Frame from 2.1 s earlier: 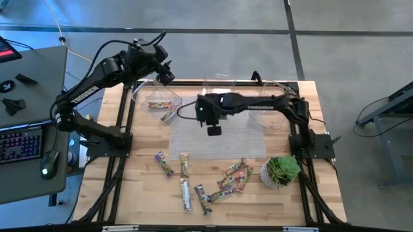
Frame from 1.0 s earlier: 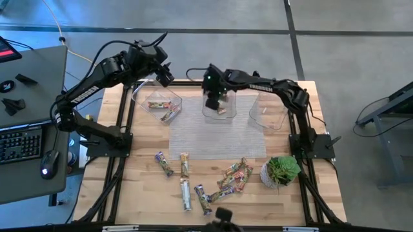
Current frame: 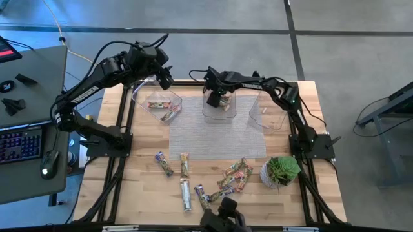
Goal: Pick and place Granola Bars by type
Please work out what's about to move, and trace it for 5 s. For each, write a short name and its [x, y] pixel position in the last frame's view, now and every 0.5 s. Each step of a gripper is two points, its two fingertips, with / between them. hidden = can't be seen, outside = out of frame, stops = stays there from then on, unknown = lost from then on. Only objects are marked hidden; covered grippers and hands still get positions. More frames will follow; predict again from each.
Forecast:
gold granola bar: [185, 165] [185, 165] [185, 165] hidden [185, 165] [185, 165] [187, 164] hidden hidden hidden [195, 164]
robot's left gripper: [165, 58]/[171, 66] [165, 58]/[171, 66] [161, 64]/[167, 72] [161, 68]/[166, 75] [163, 70]/[168, 78] stops
robot's right gripper: [214, 94]/[217, 89] [205, 99]/[207, 93] [191, 146]/[187, 140] [186, 177]/[180, 172] [181, 177]/[176, 172] [183, 173]/[178, 168] [188, 168]/[184, 163] [196, 169]/[191, 164] [199, 163]/[195, 158] [204, 166]/[200, 160] [201, 165]/[199, 158]

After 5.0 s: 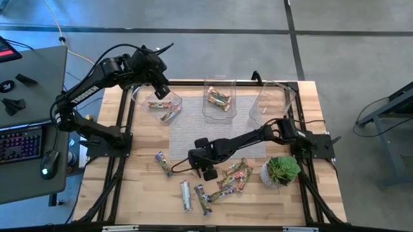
gold granola bar: [195, 164] hidden hidden hidden [217, 98] [218, 100] [219, 104] [218, 108] stops
robot's left gripper: [162, 72]/[167, 80] [162, 72]/[167, 80] [162, 72]/[167, 80] [162, 72]/[167, 80] [162, 72]/[167, 80] [162, 72]/[167, 80] [163, 73]/[167, 81] [163, 74]/[167, 82] [156, 85]/[161, 93] [159, 94]/[163, 101] [161, 93]/[165, 100]
robot's right gripper: [201, 165]/[199, 158] [200, 164]/[196, 159] [203, 164]/[199, 159] [200, 153]/[199, 150] [209, 100]/[210, 97] [216, 99]/[217, 96] [218, 101]/[220, 96] [215, 103]/[216, 97] [222, 152]/[219, 145] [233, 167]/[231, 160] [235, 173]/[233, 166]

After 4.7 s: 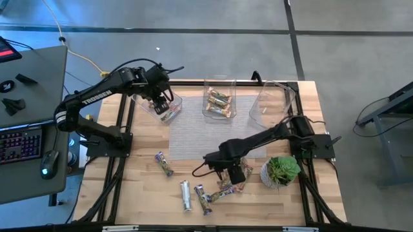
gold granola bar: [235, 168] [235, 168] [234, 169] hidden hidden [219, 113] [218, 115] [218, 117] hidden hidden hidden
robot's left gripper: [160, 93]/[164, 101] [161, 93]/[165, 100] [161, 93]/[165, 100] [161, 93]/[165, 100] [161, 93]/[165, 100] [161, 93]/[165, 100] [161, 93]/[165, 101] [160, 118]/[163, 125] [159, 151]/[158, 160] [155, 155]/[154, 163] [162, 156]/[157, 163]
robot's right gripper: [234, 170]/[231, 163] [234, 172]/[232, 165] [231, 169]/[229, 166] [217, 127]/[216, 123] [214, 103]/[215, 100] [214, 114]/[215, 110] [213, 114]/[213, 108] [214, 119]/[214, 112] [213, 131]/[213, 124] [213, 134]/[213, 128] [211, 135]/[211, 129]

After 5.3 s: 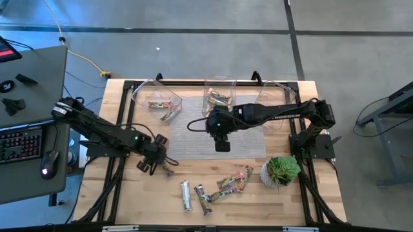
blue granola bar: [164, 164] [168, 165] [172, 165] [176, 164] [180, 162] [182, 160] [182, 158] [183, 158] [185, 158] hidden hidden
robot's left gripper: [163, 153]/[158, 160] [163, 156]/[160, 163] [167, 158]/[166, 162] [171, 161]/[171, 161] [173, 159]/[173, 159] [176, 159]/[176, 159] [178, 159]/[178, 159] [178, 160]/[178, 160] [177, 157]/[177, 159] [177, 154]/[178, 159] [176, 152]/[177, 156]
robot's right gripper: [211, 136]/[211, 129] [208, 135]/[208, 128] [205, 141]/[204, 135] [192, 160]/[192, 153] [187, 167]/[187, 161] [188, 165]/[188, 159] [188, 165]/[188, 160] [188, 166]/[188, 164] [192, 163]/[192, 162] [195, 162]/[195, 161] [208, 143]/[208, 141]

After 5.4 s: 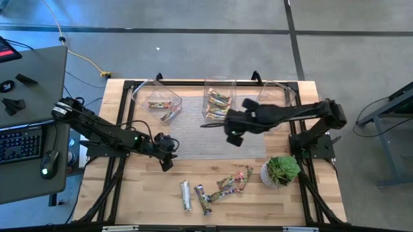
blue granola bar: [221, 194] [221, 194] [221, 194] [221, 194] [221, 194] [221, 194] [221, 194] [221, 194] [220, 194] [218, 193] [218, 179]
robot's right gripper: [235, 120]/[236, 119] [267, 99]/[268, 98] [269, 117]/[270, 116] [263, 114]/[267, 112] [250, 106]/[254, 102] [226, 137]/[226, 130] [220, 175]/[217, 169] [214, 182]/[211, 176] [217, 198]/[213, 192] [219, 199]/[216, 193] [213, 186]/[211, 183]

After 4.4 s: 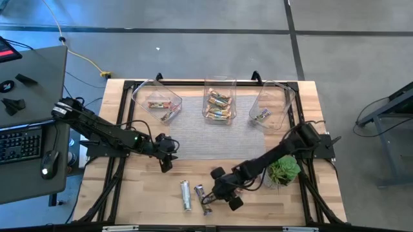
blue granola bar: [220, 194] [214, 189] [232, 143] [266, 103] [272, 95] [270, 98] [267, 103] [265, 106] stops
robot's left gripper: [176, 153]/[178, 158] [176, 153]/[178, 158] [176, 153]/[178, 158] [176, 153]/[178, 158] [176, 153]/[178, 158] [177, 152]/[178, 156] [177, 151]/[178, 156] [177, 151]/[178, 156] [178, 152]/[179, 157] [182, 166]/[180, 172] [182, 177]/[178, 182]
robot's right gripper: [219, 199]/[215, 194] [215, 191]/[213, 188] [228, 144]/[227, 141] [266, 104]/[268, 102] [274, 95]/[276, 94] [266, 109]/[268, 108] [263, 107]/[267, 105] [250, 104]/[254, 102] [221, 144]/[222, 138] [210, 160]/[210, 154] [210, 155]/[211, 149]

